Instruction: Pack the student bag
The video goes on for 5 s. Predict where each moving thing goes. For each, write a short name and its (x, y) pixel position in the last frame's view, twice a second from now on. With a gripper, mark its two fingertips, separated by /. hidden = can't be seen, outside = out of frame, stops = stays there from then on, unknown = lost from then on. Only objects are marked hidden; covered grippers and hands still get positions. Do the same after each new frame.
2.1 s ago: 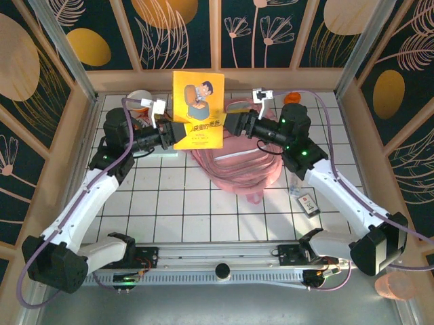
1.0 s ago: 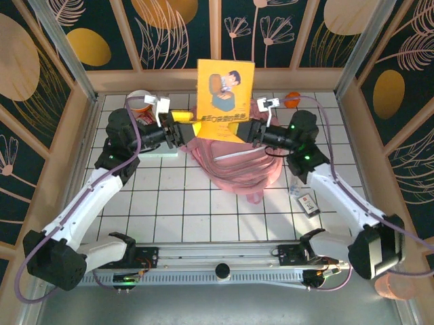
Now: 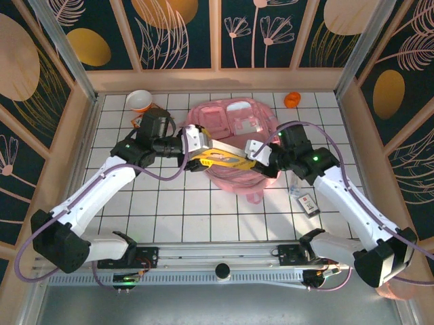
yellow book: (227, 156) (237, 150) (247, 147) (260, 144) (295, 132) (296, 142) (295, 143) (293, 148) (293, 151) (278, 154) (249, 148)
robot's left gripper: (210, 138)/(212, 160) (218, 147)/(218, 149) (223, 141)/(223, 144) (221, 125)/(226, 141) (241, 141)/(248, 162) (240, 146)/(246, 165) (240, 151)/(243, 161) (230, 156)/(231, 156) (230, 135)/(230, 135) (226, 115)/(226, 115) (228, 113)/(228, 113)
robot's right gripper: (250, 164)/(251, 160) (260, 156)/(264, 149) (263, 158)/(266, 149) (276, 147)/(277, 145) (306, 138)/(308, 139) (305, 145)/(307, 147) (305, 147)/(307, 148) (302, 147)/(304, 149) (318, 150)/(320, 152) (281, 158)/(282, 161) (258, 152)/(258, 155)

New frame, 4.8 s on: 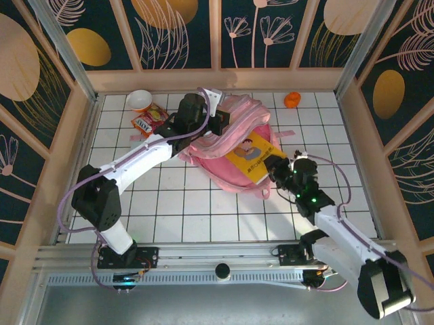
yellow book: (255, 154) (241, 139) (231, 129) (229, 133) hidden hidden hidden hidden hidden hidden hidden
pink backpack: (230, 144) (229, 144) (228, 144) (227, 144) (224, 144) (222, 145) (222, 145) (222, 145) (221, 144) (223, 134) (227, 127)
robot's left gripper: (228, 114)/(228, 114) (229, 111)/(229, 111) (230, 111)/(230, 111) (228, 110)/(228, 110) (226, 121)/(226, 121) (233, 164)/(233, 164) (216, 135)/(228, 147) (165, 148)/(180, 146) (160, 156)/(173, 151) (161, 156)/(174, 151) (169, 154)/(180, 153)
robot's right gripper: (264, 159)/(265, 161) (250, 143)/(250, 145) (241, 135)/(241, 138) (247, 140)/(251, 150) (269, 138)/(274, 148) (279, 142)/(287, 151) (264, 140)/(278, 142) (228, 175)/(234, 160) (225, 191)/(225, 176) (224, 165)/(224, 164) (232, 129)/(232, 129)

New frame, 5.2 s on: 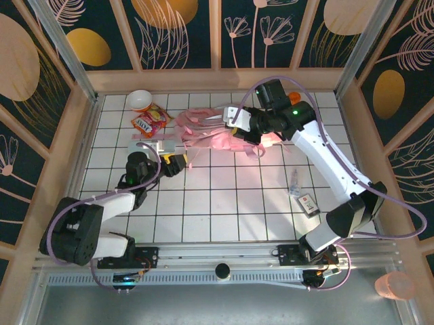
pink backpack: (227, 129) (227, 129) (223, 128) (219, 127) (221, 131) (223, 135) stops
robot's left gripper: (175, 155)/(185, 155) (188, 148)/(189, 148) (190, 150)/(190, 150) (204, 150)/(204, 150) (216, 150)/(221, 156) (203, 141)/(212, 161) (215, 151)/(217, 157) (217, 155)/(217, 155) (218, 152)/(218, 152) stops
robot's right gripper: (232, 132)/(232, 131) (232, 132)/(232, 131) (232, 140)/(232, 139) (225, 140)/(225, 139) (224, 143)/(224, 142) (236, 156)/(236, 155) (236, 158)/(236, 157) (244, 141)/(253, 135) (236, 158)/(244, 159) (230, 157)/(237, 158) (232, 154)/(239, 155)

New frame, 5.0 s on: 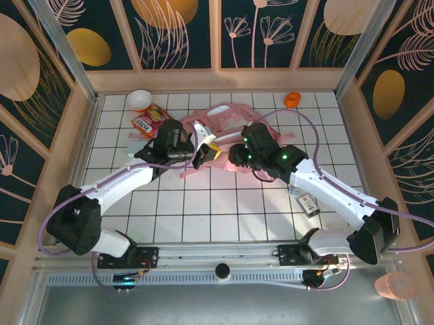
pink backpack: (225, 137) (225, 137) (225, 137) (225, 137) (224, 140) (222, 143) (221, 146) (221, 145) (221, 145) (219, 147) (217, 151)
robot's left gripper: (219, 149)/(219, 149) (219, 149)/(219, 149) (219, 148)/(219, 148) (220, 149)/(220, 149) (216, 149)/(220, 158) (226, 167)/(228, 182) (229, 179)/(229, 179) (230, 177)/(230, 177) (228, 175)/(228, 175) (212, 168)/(215, 178) (225, 174)/(226, 187)
robot's right gripper: (233, 154)/(239, 155) (226, 154)/(233, 155) (234, 153)/(235, 153) (241, 154)/(241, 154) (243, 162)/(243, 162) (238, 182)/(238, 182) (242, 183)/(242, 183) (239, 181)/(243, 182) (247, 178)/(247, 178) (249, 182)/(249, 182) (231, 191)/(231, 191)

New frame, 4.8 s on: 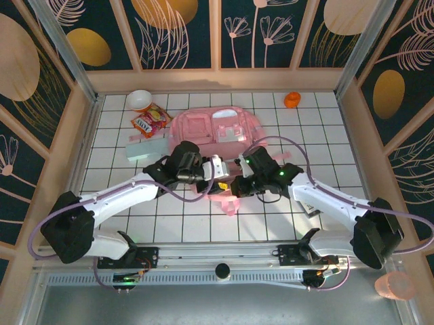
pink backpack: (217, 151) (217, 152) (214, 151) (212, 152) (212, 153) (214, 154) (208, 156) (210, 158) (209, 158) (208, 158) (208, 162)
robot's left gripper: (223, 168)/(226, 184) (226, 184)/(226, 184) (214, 179)/(214, 179) (224, 171)/(226, 189) (226, 181)/(226, 182) (217, 179)/(217, 180) (215, 176)/(216, 184) (203, 162)/(209, 182) (215, 164)/(219, 183) (214, 165)/(214, 165) (209, 158)/(209, 158)
robot's right gripper: (232, 191)/(232, 191) (233, 188)/(233, 188) (248, 178)/(248, 178) (238, 184)/(238, 184) (243, 181)/(243, 181) (263, 167)/(263, 167) (258, 158)/(260, 159) (267, 142)/(276, 142) (267, 146)/(278, 144) (269, 142)/(281, 139) (257, 151)/(266, 140)

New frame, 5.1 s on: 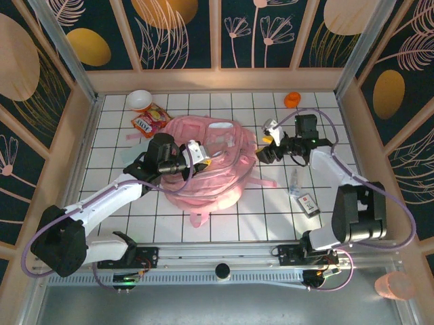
pink backpack: (207, 162) (207, 162) (207, 162) (207, 162) (207, 157) (207, 153) (210, 150) (214, 149) (215, 149) stops
robot's left gripper: (209, 159)/(209, 159) (209, 158)/(209, 158) (210, 157)/(210, 157) (210, 156)/(210, 156) (208, 152)/(208, 153) (213, 144)/(213, 145) (223, 139)/(223, 139) (227, 136)/(228, 136) (227, 137)/(227, 137) (231, 142)/(231, 142) (230, 144)/(230, 144)
robot's right gripper: (255, 152)/(262, 141) (244, 158)/(246, 146) (240, 159)/(241, 150) (241, 154)/(241, 154) (244, 148)/(244, 148) (238, 155)/(238, 155) (236, 157)/(236, 157) (232, 157)/(232, 157) (235, 155)/(243, 160) (246, 144)/(251, 154) (245, 139)/(250, 152)

